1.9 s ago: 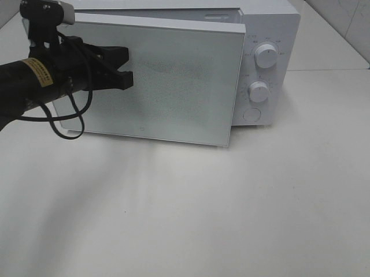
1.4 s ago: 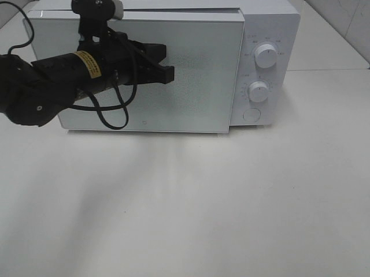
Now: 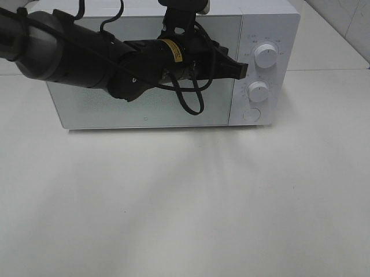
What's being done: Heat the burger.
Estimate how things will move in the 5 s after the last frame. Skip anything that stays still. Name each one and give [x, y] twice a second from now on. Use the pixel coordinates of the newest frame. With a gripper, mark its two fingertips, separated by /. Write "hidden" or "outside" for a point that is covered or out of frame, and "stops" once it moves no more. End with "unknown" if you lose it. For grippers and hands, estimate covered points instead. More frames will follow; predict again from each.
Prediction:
left gripper: [228, 55]/[226, 48] [244, 117]/[226, 103] [151, 192]/[96, 157] [73, 166]/[7, 154] outside outside outside outside outside outside outside

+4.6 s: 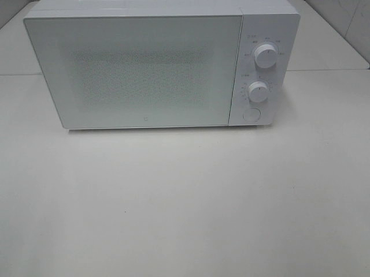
right gripper: outside outside outside outside outside outside outside outside [308, 74]/[356, 64] [297, 82]/[344, 76] [280, 95]/[325, 97]

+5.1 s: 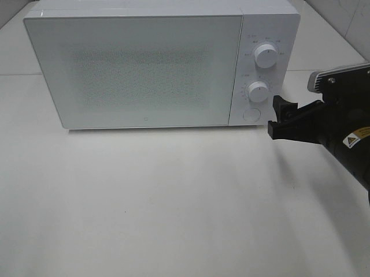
right gripper: [276, 99]/[320, 103] [257, 104]/[297, 107] [247, 97]/[287, 100] [238, 88]/[279, 90] [238, 89]/[276, 91] [239, 88]/[274, 90] [241, 88]/[271, 91] [246, 86]/[269, 93] [251, 85]/[267, 94] [254, 84]/[263, 97] [257, 83]/[258, 100]

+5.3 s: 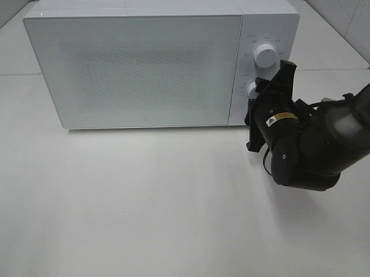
right gripper: [260, 83]/[255, 102] [258, 79]/[253, 105] [255, 76]/[252, 111] [256, 73]/[255, 109] [258, 70]/[261, 99] [261, 67]/[268, 89] outside outside outside outside outside

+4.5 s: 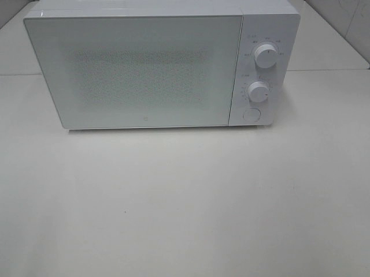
right gripper: outside outside outside outside outside outside outside [361, 59]/[358, 73] [349, 69]/[346, 85] [316, 83]/[315, 97] [288, 103]/[287, 108]

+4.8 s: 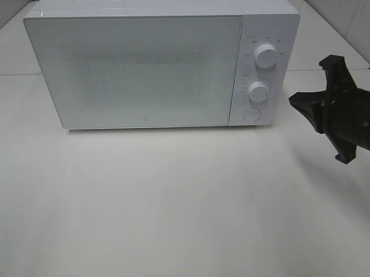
white microwave door: [139, 72] [139, 72] [139, 72] [139, 72] [139, 72] [139, 72] [139, 72] [139, 72] [139, 72] [137, 77] [129, 99]
right gripper: [291, 97]/[290, 102] [283, 112]/[283, 118] [277, 123]/[277, 129] [262, 117]/[262, 123] [254, 116]/[255, 121] [254, 112]/[254, 118] [254, 110]/[254, 116] [250, 112]/[250, 118] [249, 111]/[249, 117] stops

